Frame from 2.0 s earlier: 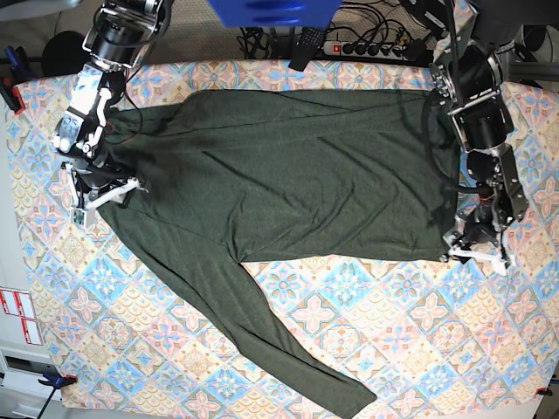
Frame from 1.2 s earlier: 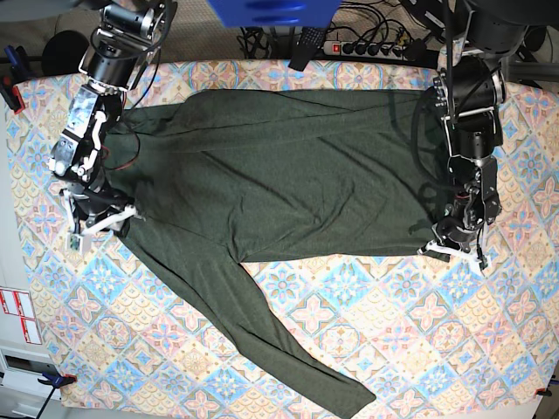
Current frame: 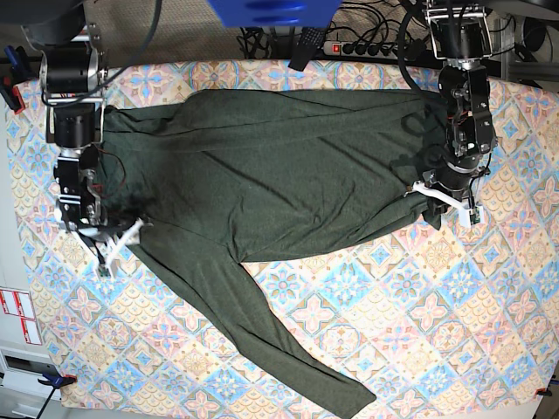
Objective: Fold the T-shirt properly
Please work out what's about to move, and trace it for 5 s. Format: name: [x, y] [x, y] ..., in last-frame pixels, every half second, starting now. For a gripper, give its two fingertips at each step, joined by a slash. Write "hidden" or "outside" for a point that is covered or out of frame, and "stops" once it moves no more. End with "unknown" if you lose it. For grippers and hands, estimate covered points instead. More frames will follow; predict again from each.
dark green long-sleeved shirt: [273, 193] [272, 192] [272, 192] [272, 191] [271, 186] [266, 178] [262, 174] stops
robot's left gripper: [431, 209]/[430, 209] [432, 201]/[431, 202] [432, 203]/[431, 203] [433, 203]/[432, 203] [447, 197]/[446, 197] [469, 185]/[468, 186] [476, 171]/[475, 171] [464, 159]/[462, 159] [459, 147]/[455, 147] [481, 156]/[453, 165] [475, 165]/[445, 175]
robot's right gripper: [133, 224]/[112, 225] [149, 235]/[127, 238] [149, 232]/[129, 235] [143, 233]/[142, 234] [138, 222]/[137, 222] [128, 186]/[127, 187] [119, 158]/[118, 158] [114, 146]/[113, 146] [118, 139]/[107, 141] [120, 169]/[108, 171] [153, 229]/[138, 233]

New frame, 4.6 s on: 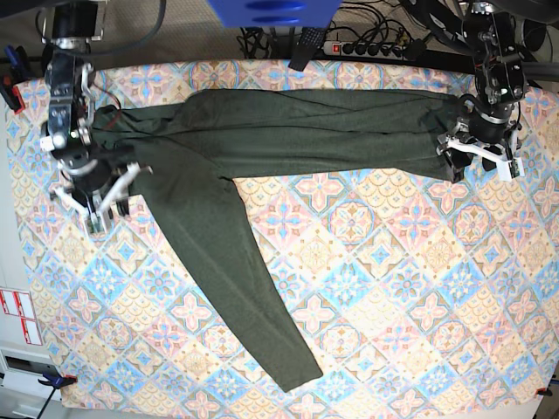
dark green long-sleeved shirt: [260, 172] [260, 172] [260, 172] [260, 172] [260, 172] [261, 172] [266, 165] [266, 160] stops
robot's left gripper: [479, 164]/[450, 173] [475, 165]/[446, 175] [470, 162]/[441, 172] [470, 162]/[440, 172] [470, 162]/[440, 172] [470, 162]/[440, 172] [469, 162]/[440, 172] [470, 163]/[440, 172] [470, 163]/[440, 172] [468, 162]/[438, 171] [448, 202]/[416, 209]
robot's right gripper: [127, 196]/[114, 199] [155, 230]/[139, 235] [183, 248]/[167, 254] [183, 235]/[164, 240] [182, 234]/[161, 239] [181, 233]/[180, 234] [214, 215]/[213, 216] [232, 169]/[231, 170] [243, 126]/[242, 127] [265, 107]/[263, 109] [239, 132]/[227, 145]

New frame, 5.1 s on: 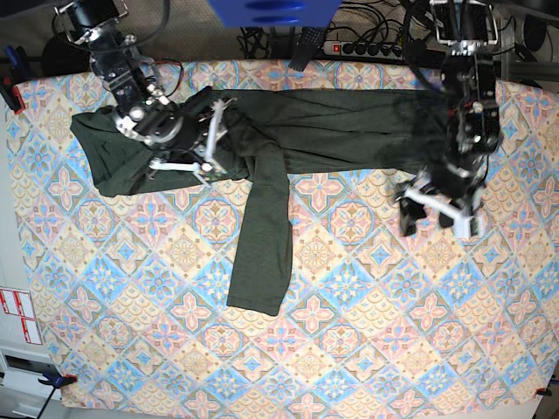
dark green long-sleeved shirt: [266, 156] [266, 156] [266, 156] [266, 156] [266, 155] [266, 150] [266, 144] [266, 139] stops
robot's left gripper: [434, 218]/[402, 223] [362, 264]/[332, 272] [300, 270]/[270, 276] [285, 255]/[255, 262] [267, 252]/[266, 252] [325, 248]/[324, 249] [375, 206]/[373, 206] [412, 153]/[411, 153] [410, 115]/[408, 115] [438, 118]/[414, 121] [442, 152]/[417, 157]
robot's right gripper: [222, 141]/[209, 152] [197, 146]/[183, 154] [199, 153]/[185, 162] [200, 154]/[185, 163] [201, 146]/[186, 155] stops

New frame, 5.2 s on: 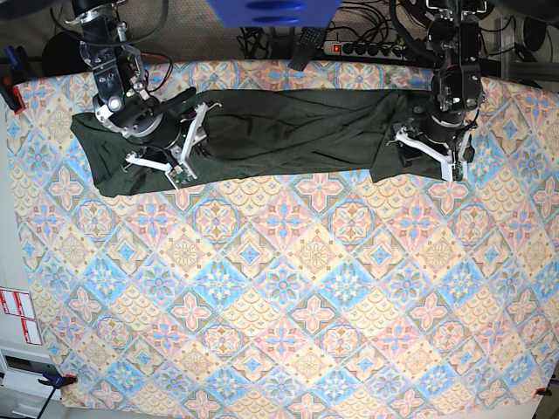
dark green long-sleeved shirt: [266, 138] [266, 138] [266, 138] [266, 138] [266, 138] [266, 138] [266, 138] [265, 138] [285, 141] [325, 149] [306, 147]
robot's left gripper: [428, 152]/[403, 157] [407, 161]/[406, 161] [464, 156]/[463, 156] [467, 138]/[444, 147] [490, 144]/[463, 152] [470, 141]/[443, 148] [439, 138]/[415, 141] [417, 141]/[413, 142] [466, 156]/[463, 158] [509, 178]/[506, 179] [444, 166]/[440, 167]

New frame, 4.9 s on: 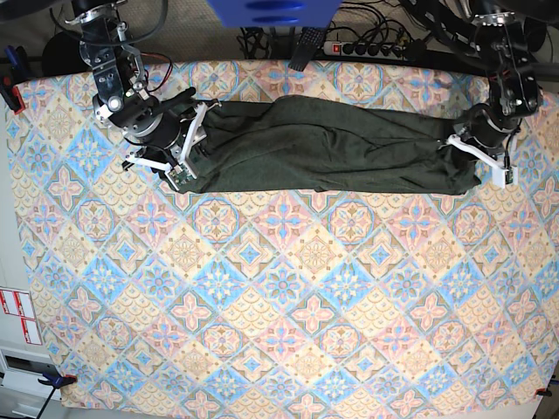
dark green long-sleeved shirt: [307, 148] [298, 147] [289, 147] [288, 147] [287, 147] [286, 148] [286, 148] [286, 148] [286, 148] [289, 148] [293, 148]
robot's left gripper: [457, 160]/[453, 160] [409, 164]/[405, 164] [379, 171]/[375, 172] [354, 169]/[350, 169] [343, 169]/[339, 170] [390, 172]/[364, 173] [428, 153]/[403, 155] [436, 154]/[411, 156] stops
robot's right gripper: [202, 144]/[188, 153] [202, 145]/[188, 154] [202, 144]/[188, 153] [202, 143]/[188, 153] [203, 144]/[188, 153] [203, 144]/[188, 154] [178, 155]/[156, 166] [185, 155]/[162, 162] [174, 141]/[152, 145] [182, 134]/[161, 140] [208, 130]/[188, 135]

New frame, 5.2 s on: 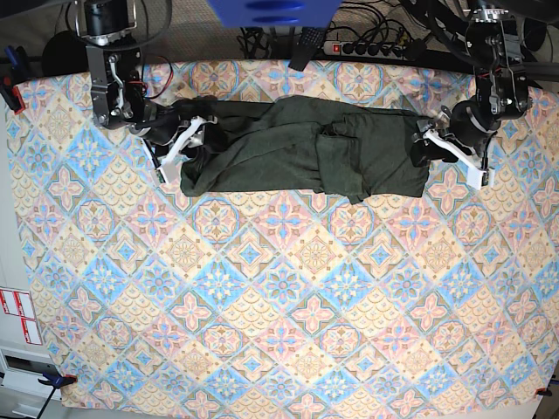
dark green long-sleeved shirt: [295, 148] [297, 148] [279, 150] [255, 157] [257, 161] [277, 160] [289, 159] [300, 160] stops
robot's left gripper: [436, 155]/[410, 157] [436, 155]/[410, 157] [432, 156]/[411, 157] [429, 162]/[414, 163] [428, 154]/[416, 155] [426, 143]/[425, 143] [426, 134]/[426, 134] stops
robot's right gripper: [223, 129]/[203, 133] [235, 131]/[225, 133] [189, 143]/[186, 143] [154, 168]/[152, 168] [183, 169]/[180, 170] [237, 167]/[234, 169] [276, 158]/[273, 160] [313, 164]/[310, 167] [312, 163]/[310, 166] [306, 158]/[304, 161] [310, 175]/[299, 185]

